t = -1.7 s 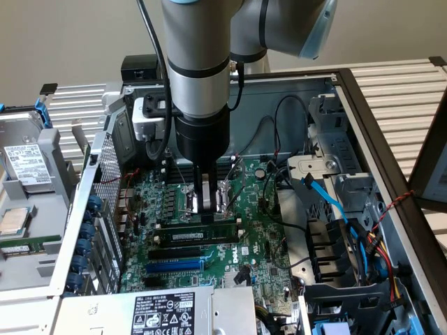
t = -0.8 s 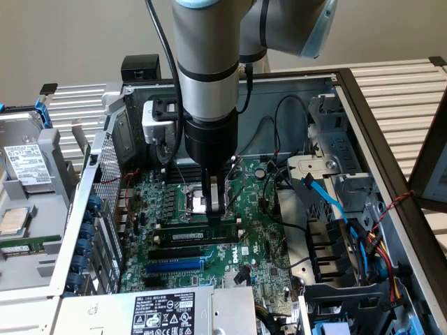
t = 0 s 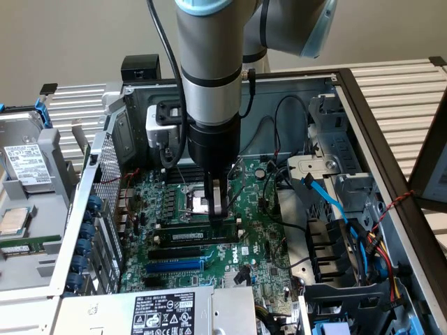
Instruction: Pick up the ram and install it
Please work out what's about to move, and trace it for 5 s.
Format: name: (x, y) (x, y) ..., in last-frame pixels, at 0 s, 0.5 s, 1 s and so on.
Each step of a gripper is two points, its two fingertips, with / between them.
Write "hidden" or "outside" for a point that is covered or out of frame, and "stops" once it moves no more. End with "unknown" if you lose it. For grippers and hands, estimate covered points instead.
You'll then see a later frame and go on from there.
black robot gripper: (217, 227)/(217, 224) (217, 228)/(217, 225) (217, 229)/(217, 226) (216, 229)/(216, 227) (207, 228)/(207, 225) (201, 228)/(201, 225) (195, 229)/(195, 226) (190, 230)/(190, 227) (185, 231)/(185, 228) stops

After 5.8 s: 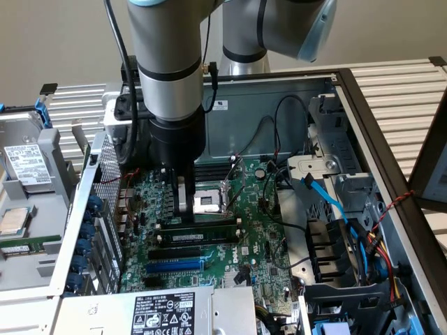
black robot gripper: (188, 225)/(188, 222) (196, 223)/(196, 220) (197, 222)/(197, 219) stops

